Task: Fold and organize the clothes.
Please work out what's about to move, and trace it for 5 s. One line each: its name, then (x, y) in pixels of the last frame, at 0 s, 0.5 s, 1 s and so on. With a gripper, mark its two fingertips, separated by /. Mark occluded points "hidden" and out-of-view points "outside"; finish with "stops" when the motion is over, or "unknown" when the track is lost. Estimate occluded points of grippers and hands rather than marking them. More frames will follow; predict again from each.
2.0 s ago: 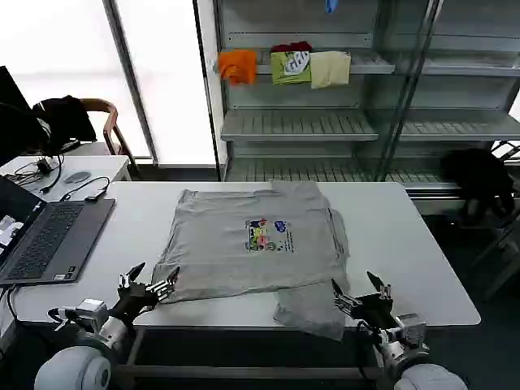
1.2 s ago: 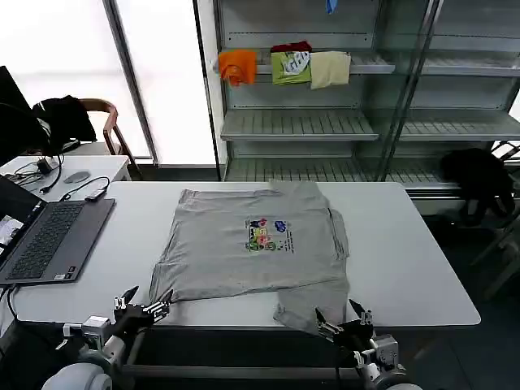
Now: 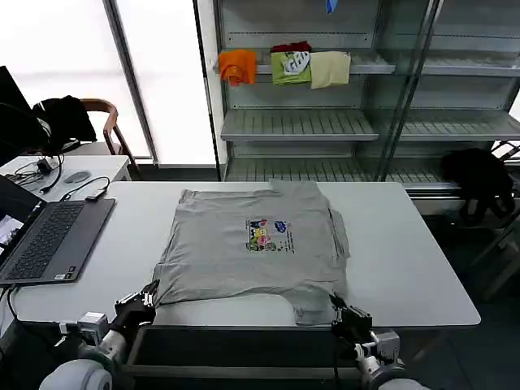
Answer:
gray polo shirt: (260, 247) (253, 241) (253, 241) (253, 241) (253, 240) (255, 236) (258, 229) (258, 226) stops
robot's left gripper: (159, 276)/(159, 276) (147, 255)/(175, 255) (152, 287)/(181, 290) (168, 301)/(168, 301) (168, 300)/(168, 300) (166, 278)/(166, 278) (170, 243)/(170, 243) (173, 225)/(173, 225) (172, 219)/(172, 219) (171, 221)/(171, 221) (159, 226)/(185, 229)
robot's right gripper: (332, 272)/(332, 272) (327, 252)/(327, 252) (328, 250)/(328, 250) (329, 251)/(329, 251) (329, 251)/(329, 251) (336, 244)/(336, 244) (332, 237)/(332, 237) (326, 225)/(326, 225) (318, 214)/(318, 214) (314, 213)/(314, 213) (300, 215)/(324, 210)

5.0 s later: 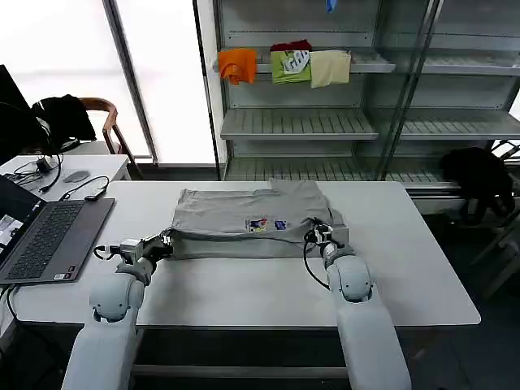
gray polo shirt: (257, 223) (257, 223) (257, 223) (257, 223) (258, 224) (259, 230) (258, 243) (256, 256) (252, 266) (249, 269) (248, 270)
robot's left gripper: (159, 226)/(185, 229) (153, 226)/(179, 228) (151, 235)/(178, 237) (153, 241)/(179, 244) (171, 246)/(171, 246) (176, 251)/(176, 251) (170, 257)/(170, 257) (159, 280)/(159, 280) (148, 303)/(148, 303) (116, 290)/(148, 291) (130, 243)/(160, 244)
robot's right gripper: (300, 215)/(324, 210) (313, 203)/(339, 200) (330, 214)/(357, 212) (333, 243)/(350, 240) (339, 249)/(339, 249) (341, 252)/(341, 252) (345, 261)/(345, 261) (344, 284)/(344, 284) (336, 299)/(341, 297) (338, 280)/(370, 274) (315, 227)/(344, 222)

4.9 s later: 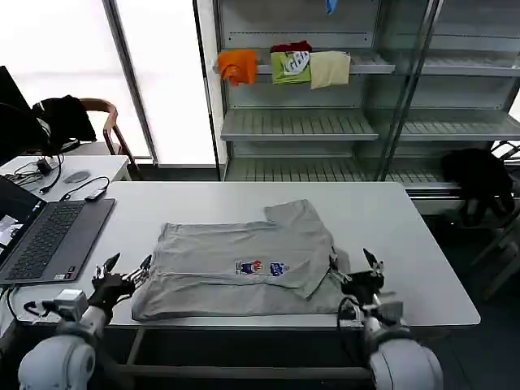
gray polo shirt: (248, 270) (248, 270) (248, 270) (248, 270) (248, 270) (245, 268) (245, 270) (243, 278) (245, 283) stops
robot's left gripper: (122, 251)/(153, 252) (153, 222)/(178, 224) (156, 216)/(180, 219) (158, 221)/(175, 223) (170, 224)/(171, 225) (166, 217)/(166, 217) (166, 219)/(167, 219) (164, 235)/(164, 235) (155, 253)/(155, 253) (154, 263)/(154, 263) (145, 265)/(171, 270)
robot's right gripper: (320, 237)/(350, 231) (303, 204)/(327, 201) (294, 196)/(317, 194) (298, 200)/(311, 198) (302, 203)/(302, 203) (296, 192)/(296, 192) (290, 200)/(290, 200) (314, 223)/(314, 223) (320, 249)/(320, 249) (325, 259)/(325, 259) (317, 265)/(345, 258)

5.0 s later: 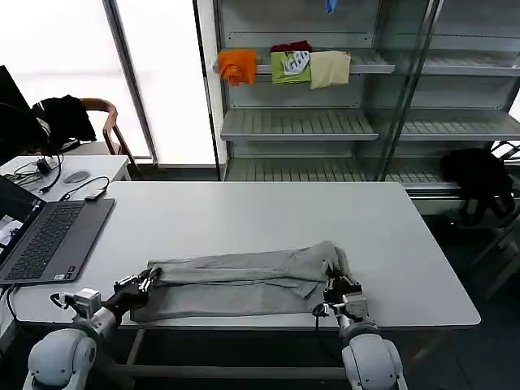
gray polo shirt: (246, 284) (246, 284) (246, 284) (246, 284) (248, 284) (208, 273) (156, 264) (163, 267) (191, 271) stops
robot's left gripper: (145, 265)/(171, 270) (140, 260)/(167, 264) (132, 275)/(161, 273) (152, 281)/(153, 280) (160, 280)/(160, 280) (124, 246)/(124, 246) (65, 217)/(65, 217) (130, 220)/(130, 220) (199, 240)/(199, 240) (218, 255)/(233, 260) (230, 264)/(256, 274)
robot's right gripper: (317, 265)/(345, 258) (325, 249)/(355, 243) (336, 223)/(367, 221) (338, 217)/(368, 216) (341, 215)/(372, 214) (346, 216)/(377, 216) (346, 221)/(376, 221) (346, 227)/(375, 226) stops

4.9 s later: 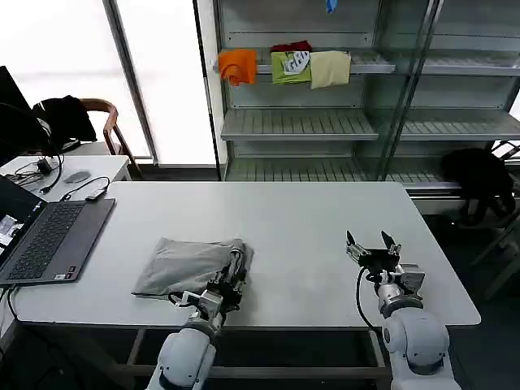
gray polo shirt: (194, 272) (194, 272) (194, 272) (194, 272) (194, 272) (186, 269) (163, 263) (93, 235) (109, 232) (150, 246) (192, 255)
robot's left gripper: (226, 264)/(253, 274) (221, 241)/(249, 248) (146, 234)/(173, 234) (138, 256)/(164, 255) (156, 262)/(157, 262) (163, 262)/(163, 262) (127, 243)/(127, 244) (65, 199)/(66, 199) (112, 206)/(113, 206) (191, 228)/(192, 229) (231, 230)/(232, 231)
robot's right gripper: (350, 226)/(379, 226) (350, 226)/(379, 225) (343, 228)/(372, 227) (344, 229)/(374, 229) (344, 228)/(374, 228) (344, 227)/(374, 227) (345, 228)/(375, 228) (343, 231)/(372, 231) (354, 239)/(383, 240) stops

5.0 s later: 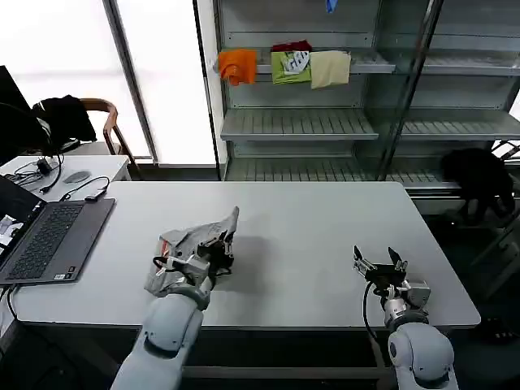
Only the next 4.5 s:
gray polo shirt: (192, 255) (225, 251) (231, 253) (234, 254) (233, 254) (241, 255) (271, 254) (287, 254) stops
robot's left gripper: (231, 230)/(232, 231) (254, 226)/(280, 237) (270, 232)/(295, 245) (221, 221)/(248, 231) (173, 224)/(201, 229) (161, 228)/(189, 232) (160, 231)/(188, 234) (161, 233)/(189, 237) (161, 236)/(189, 239) (155, 237)/(183, 238)
robot's right gripper: (357, 241)/(386, 242) (351, 241)/(380, 241) (337, 242)/(364, 241) (284, 241)/(309, 241) (271, 244)/(271, 244) (279, 245)/(279, 245) (316, 240)/(316, 240) (327, 243)/(351, 245) (360, 244)/(388, 242) (380, 237)/(410, 234)

